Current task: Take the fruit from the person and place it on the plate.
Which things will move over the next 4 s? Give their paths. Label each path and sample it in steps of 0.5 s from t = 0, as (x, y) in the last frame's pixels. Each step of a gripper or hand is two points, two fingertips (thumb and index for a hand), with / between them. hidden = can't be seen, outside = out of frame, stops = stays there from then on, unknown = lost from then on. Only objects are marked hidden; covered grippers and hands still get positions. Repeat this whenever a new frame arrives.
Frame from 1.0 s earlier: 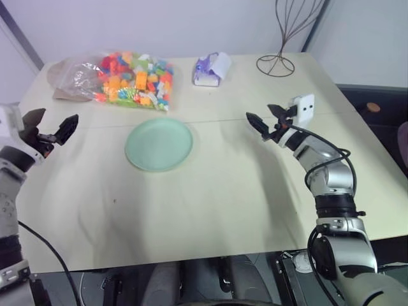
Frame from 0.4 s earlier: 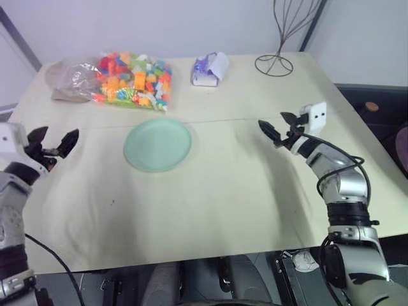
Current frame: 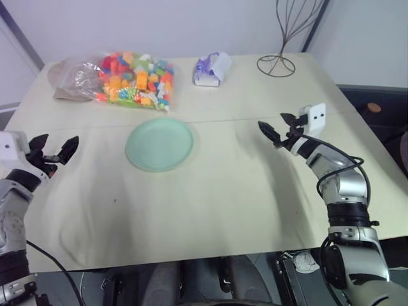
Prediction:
yellow-green mango: hidden hidden (237, 86) (234, 90) (235, 89) (217, 97) (192, 106) (165, 115) (148, 151)
left gripper: (48, 135)/(78, 136) (50, 136)/(80, 138) (51, 134)/(81, 136) (81, 122)/(106, 130) (119, 107)/(138, 122) (112, 115)/(133, 130) (103, 127)/(125, 141) (92, 143)/(115, 156) (84, 139)/(110, 150)
right gripper: (258, 122)/(280, 113) (258, 124)/(280, 115) (259, 124)/(281, 116) (251, 123)/(273, 114) (242, 122)/(264, 112) (210, 125)/(230, 114) (181, 130)/(199, 117) (152, 133)/(168, 119) (152, 139)/(168, 122)
person's hand: outside outside (251, 81)/(228, 80) (248, 86)/(227, 87) (249, 87)/(229, 89) outside outside outside outside

